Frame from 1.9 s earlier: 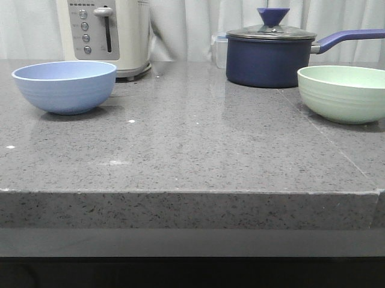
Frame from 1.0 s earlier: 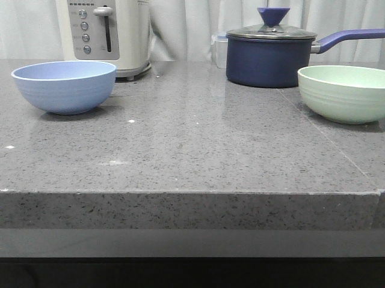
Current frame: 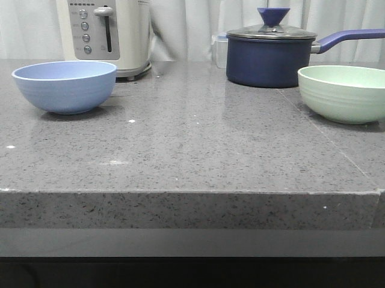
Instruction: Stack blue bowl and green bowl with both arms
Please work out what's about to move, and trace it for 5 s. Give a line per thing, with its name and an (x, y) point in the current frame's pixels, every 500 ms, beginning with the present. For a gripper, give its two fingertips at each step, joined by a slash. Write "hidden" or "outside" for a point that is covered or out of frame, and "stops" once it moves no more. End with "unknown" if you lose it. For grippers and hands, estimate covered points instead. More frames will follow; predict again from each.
green bowl: (349, 94) (349, 94) (349, 94) (349, 94) (349, 94) (350, 90) (341, 81) (282, 66) (198, 81) (198, 92) (198, 92)
robot's right gripper: outside outside outside outside outside outside outside (304, 41)/(306, 42) (230, 66)/(233, 66) (224, 72)/(236, 74) (240, 6)/(260, 10)

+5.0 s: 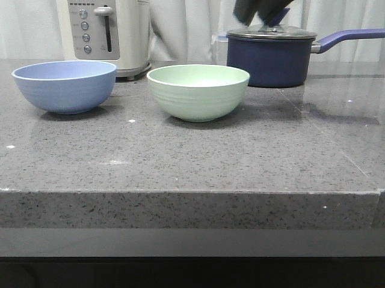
blue bowl: (64, 88) (64, 88) (64, 88) (64, 88) (64, 88) (64, 88) (64, 88) (64, 88) (62, 87) (108, 58) (178, 25)
robot's left gripper: outside outside outside outside outside outside outside outside/(35, 64) (17, 74)/(29, 73) (48, 34)/(50, 34) (149, 6)/(151, 5)
robot's right gripper: (238, 9)/(258, 13) (289, 11)/(311, 14) (298, 52)/(298, 52) (264, 81)/(264, 81) (262, 77)/(262, 77) stops

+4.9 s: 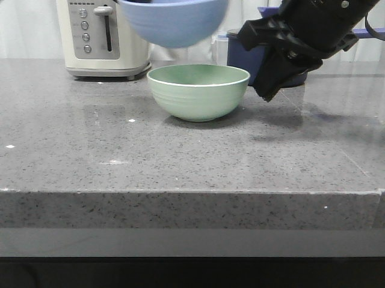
blue bowl: (173, 18) (196, 52) (196, 63) (197, 69) stops
robot's left gripper: outside (159, 32)/(161, 32) (156, 33)/(161, 32) (147, 24)/(170, 21) outside outside outside outside outside outside outside
robot's right gripper: (262, 77)/(262, 77) (262, 77)/(262, 77) (262, 77)/(262, 77) (262, 77)/(262, 77) (262, 77)/(262, 77) (262, 77)/(262, 77) (306, 48)/(306, 48) outside outside stops

